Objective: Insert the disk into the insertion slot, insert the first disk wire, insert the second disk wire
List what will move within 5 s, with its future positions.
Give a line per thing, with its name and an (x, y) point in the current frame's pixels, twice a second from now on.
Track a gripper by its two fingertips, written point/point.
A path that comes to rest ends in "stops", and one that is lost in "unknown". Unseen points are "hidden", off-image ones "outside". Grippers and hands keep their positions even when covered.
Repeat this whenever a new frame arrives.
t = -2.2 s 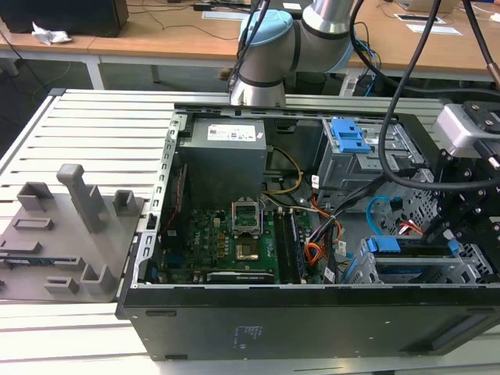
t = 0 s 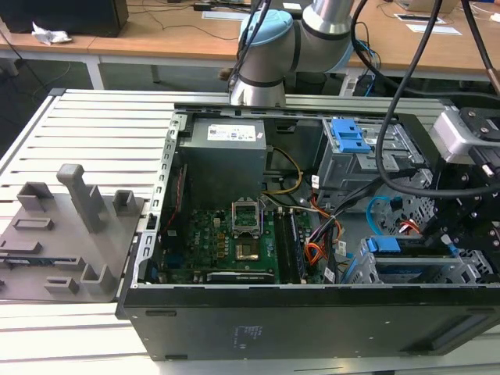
gripper: (431, 233)/(436, 244) (439, 223)/(445, 235) (446, 218)/(448, 222) (448, 218)/(448, 219) (448, 218)/(448, 219) (448, 218)/(448, 218) (448, 218)/(448, 218) (443, 218)/(443, 218) (434, 218)/(434, 219) (430, 218)/(430, 219) (423, 219)/(423, 219)

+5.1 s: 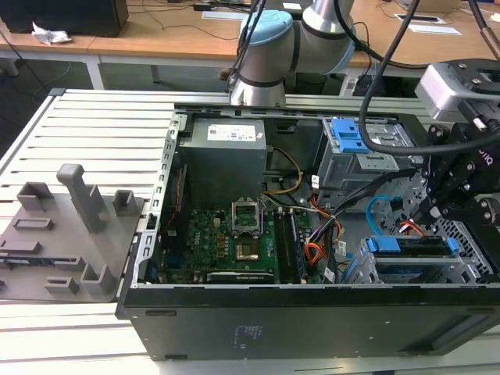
gripper: (422, 219)/(422, 219) (412, 219)/(412, 219) (408, 219)/(409, 219) (408, 219)/(409, 219) (408, 218)/(409, 220) (394, 210)/(402, 229) (378, 192)/(385, 209) (392, 198)/(400, 215) (392, 199)/(400, 216) (393, 199)/(400, 216) (395, 206)/(397, 209)

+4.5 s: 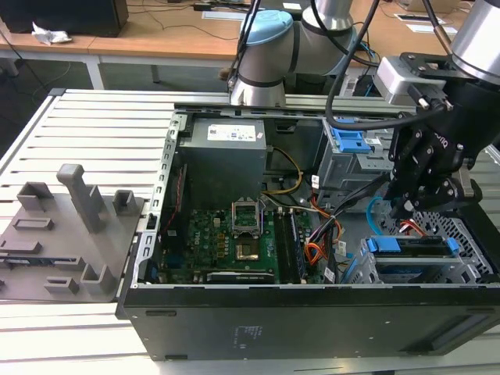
blue SATA cable with black connector: (381, 209) (382, 211) (382, 212) (382, 212) (382, 212) (382, 212) (381, 212) (382, 214) (384, 217) (387, 219) (389, 219)
gripper: (393, 199)/(400, 216) (395, 206)/(397, 209) (395, 206)/(397, 209) (395, 206)/(397, 209) (395, 206)/(397, 209) (395, 206)/(398, 210) (396, 207)/(398, 210) (399, 214)/(401, 218) (403, 222)/(405, 226) (406, 227)/(409, 231) (411, 228)/(413, 232)

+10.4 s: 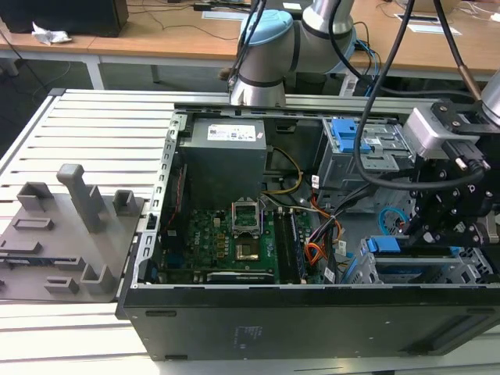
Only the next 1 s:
gripper: (414, 234)/(419, 243) (428, 215)/(434, 225) (435, 213)/(435, 213)

